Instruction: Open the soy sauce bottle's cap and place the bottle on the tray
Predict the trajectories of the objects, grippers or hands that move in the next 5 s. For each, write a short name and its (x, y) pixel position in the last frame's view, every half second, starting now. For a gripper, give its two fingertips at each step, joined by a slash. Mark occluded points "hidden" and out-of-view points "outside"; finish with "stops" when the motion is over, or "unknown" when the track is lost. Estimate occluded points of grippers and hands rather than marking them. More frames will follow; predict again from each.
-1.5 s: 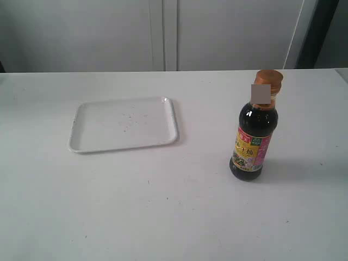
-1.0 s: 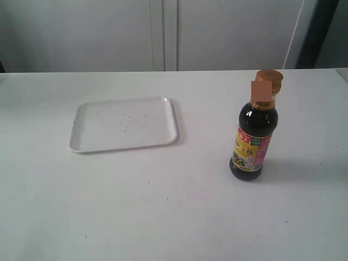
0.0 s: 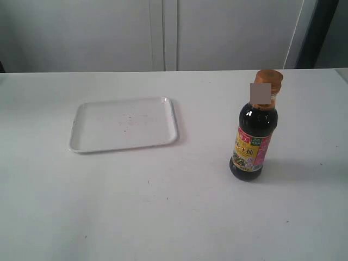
robot's left gripper: outside outside (37, 42)/(39, 43) (114, 50)/(116, 51) (160, 74)/(161, 75) (173, 91)/(188, 111) (216, 97)/(245, 134) (238, 109)/(266, 144) (247, 106)/(275, 137) (255, 104)/(283, 132) (264, 108)/(292, 136)

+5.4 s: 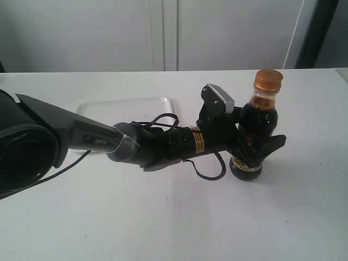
soy sauce bottle with orange flip cap: (256, 129) (259, 126) (260, 127) (261, 128) stops
robot's left gripper: (260, 112)/(289, 138) (270, 117)/(291, 136) (272, 118)/(292, 138) (274, 119)/(294, 140) stops
robot's right gripper: outside outside outside outside outside outside outside (347, 60)/(347, 60) (319, 80)/(319, 80) (305, 78)/(305, 78) (295, 72)/(295, 72)

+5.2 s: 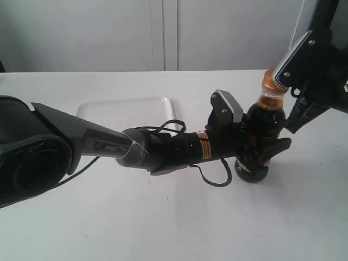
robot's right gripper: (295, 72)/(295, 72) (287, 72)/(287, 72) (283, 72)/(283, 72) (279, 70)/(279, 70) outside (337, 82)/(337, 82) (289, 110)/(289, 110) (288, 69)/(288, 69) (293, 98)/(293, 98) (288, 85)/(288, 85) (289, 58)/(289, 58)

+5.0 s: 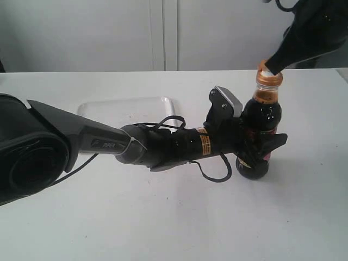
soy sauce bottle with orange flip cap: (260, 125) (258, 124) (265, 130) (263, 119) (259, 105) (233, 81) (183, 63) (138, 60) (119, 71) (109, 82) (116, 85)
robot's left gripper: (273, 121)/(292, 142) (275, 127)/(293, 149) (277, 128)/(294, 151) (276, 125)/(294, 148) (270, 103)/(289, 126) (249, 75)/(268, 95) (192, 61)/(209, 76) (137, 54)/(153, 66) (134, 65)/(148, 80) (121, 83)/(135, 96) (120, 78)/(135, 89)
robot's right gripper: (289, 58)/(290, 58) (272, 32)/(272, 32) (280, 35)/(280, 35) outside outside (342, 76)/(342, 76) (327, 88)/(327, 88) (323, 97)/(323, 97) stops

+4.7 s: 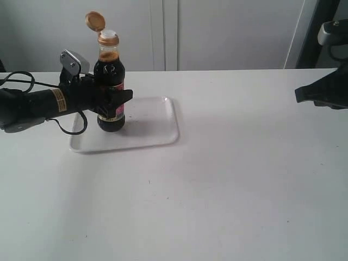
soy sauce bottle with orange flip cap: (110, 83) (121, 86) (122, 88) (121, 89) (119, 90) stops
robot's left gripper: (120, 81)/(134, 94) (130, 80)/(145, 92) (131, 85)/(146, 96) (131, 83)/(150, 99) (129, 64)/(151, 82) (119, 42)/(143, 60) (105, 41)/(129, 55) (105, 35)/(129, 48) (101, 17)/(127, 28) outside outside

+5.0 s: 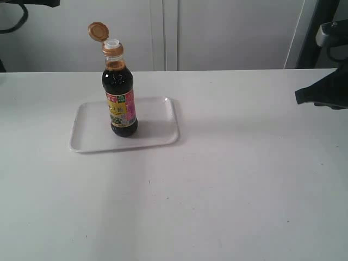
robot's right gripper: (322, 97)/(322, 97) (330, 86)/(330, 86) outside outside outside outside outside outside stops

